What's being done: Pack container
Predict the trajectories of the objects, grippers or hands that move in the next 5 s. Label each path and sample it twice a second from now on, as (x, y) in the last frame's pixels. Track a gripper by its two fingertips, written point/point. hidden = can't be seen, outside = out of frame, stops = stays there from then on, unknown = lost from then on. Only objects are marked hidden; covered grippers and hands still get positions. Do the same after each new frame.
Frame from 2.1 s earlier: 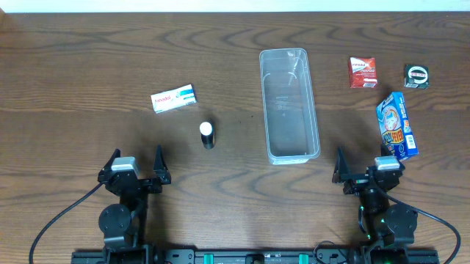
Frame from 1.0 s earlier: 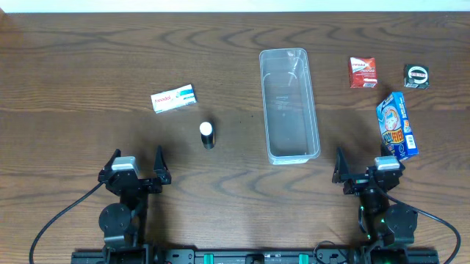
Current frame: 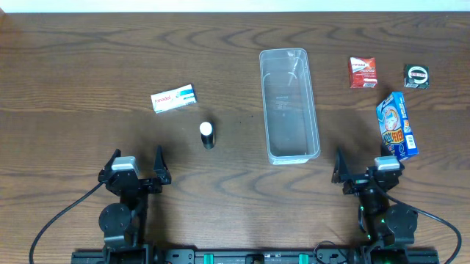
blue KoolFever box: (397, 128) (397, 128) (397, 128) (397, 128) (397, 128) (397, 128) (397, 128) (397, 128) (396, 128) (391, 127) (376, 100)
robot's right gripper: (339, 149)/(379, 144) (331, 154)/(364, 136) (372, 106)/(420, 106) (398, 99)/(442, 105) (391, 111)/(432, 106) (383, 123)/(417, 118) (384, 126)/(410, 122) (386, 126)/(407, 123) (387, 129)/(402, 127) (392, 128)/(397, 127) (382, 96)/(387, 96)

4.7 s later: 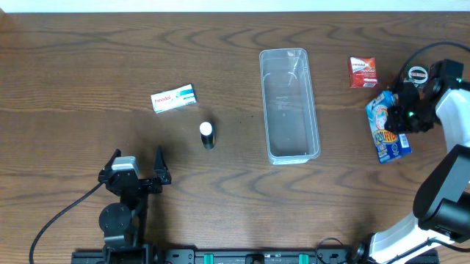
blue KoolFever box: (389, 127) (367, 83) (315, 87) (307, 89) (298, 91) (297, 90) (296, 90) (296, 90) (296, 90) (295, 88) (293, 83)
robot's right gripper: (388, 127)/(392, 126) (378, 71)/(384, 70) (325, 51)/(330, 50) (303, 51)/(310, 52) (342, 69)/(352, 72) (338, 88)/(366, 80) (336, 101)/(354, 73) (324, 101)/(334, 71) (312, 99)/(317, 74) (314, 88)/(316, 81) (312, 79)/(314, 73)

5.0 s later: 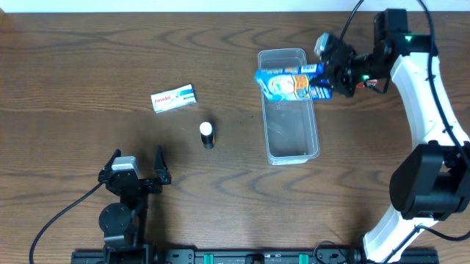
blue KoolFever box: (293, 83) (301, 49) (297, 51) (295, 78) (295, 103) (295, 118) stops
robot's right gripper: (312, 79)/(314, 73) (319, 47)/(323, 46) (309, 49)/(314, 52) (301, 66)/(308, 74) (289, 54)/(297, 64) (296, 75)/(313, 80) (305, 91)/(305, 91) (299, 108)/(299, 108) (302, 116)/(302, 116) (312, 116)/(312, 116) (308, 114)/(308, 114)

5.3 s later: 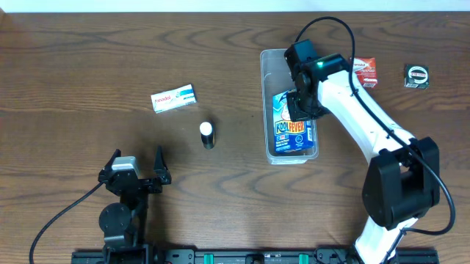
robot's right gripper: (306, 115)/(306, 115) (307, 115)/(307, 115) (302, 108)/(305, 108) (349, 53)/(389, 50) (355, 64)/(389, 61) (349, 72)/(380, 70) (348, 74)/(379, 74) (349, 74)/(379, 74) (348, 75)/(378, 76) (351, 77)/(373, 78) (356, 74)/(377, 75)

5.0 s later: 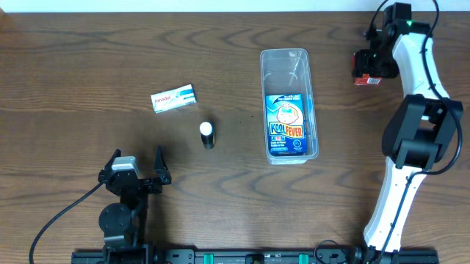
red Panadol box: (366, 69) (366, 70) (330, 77) (295, 99) (289, 120) (289, 130) stops
robot's right gripper: (356, 74)/(377, 75) (353, 74)/(376, 76) (313, 85)/(338, 81) (277, 109)/(302, 108) (276, 124)/(300, 123) (277, 133)/(302, 132) (280, 108)/(309, 106) (373, 58)/(415, 59) (397, 66)/(433, 68) (410, 61)/(446, 63) (411, 60)/(446, 62)

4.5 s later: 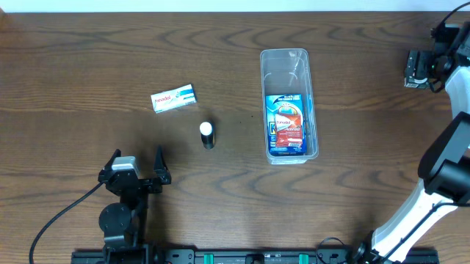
small dark green box: (416, 76) (416, 76) (416, 76) (416, 76) (416, 76) (416, 76) (416, 76) (415, 77) (418, 67) (406, 61) (361, 74)
robot's right gripper: (410, 61)/(446, 63) (411, 60)/(446, 62) (409, 69)/(443, 72) (406, 70)/(439, 72) (401, 76)/(433, 77) (399, 77)/(431, 79) (402, 78)/(428, 79) (405, 78)/(426, 80) (413, 69)/(432, 71) (406, 51)/(428, 55) (347, 76)/(370, 76)

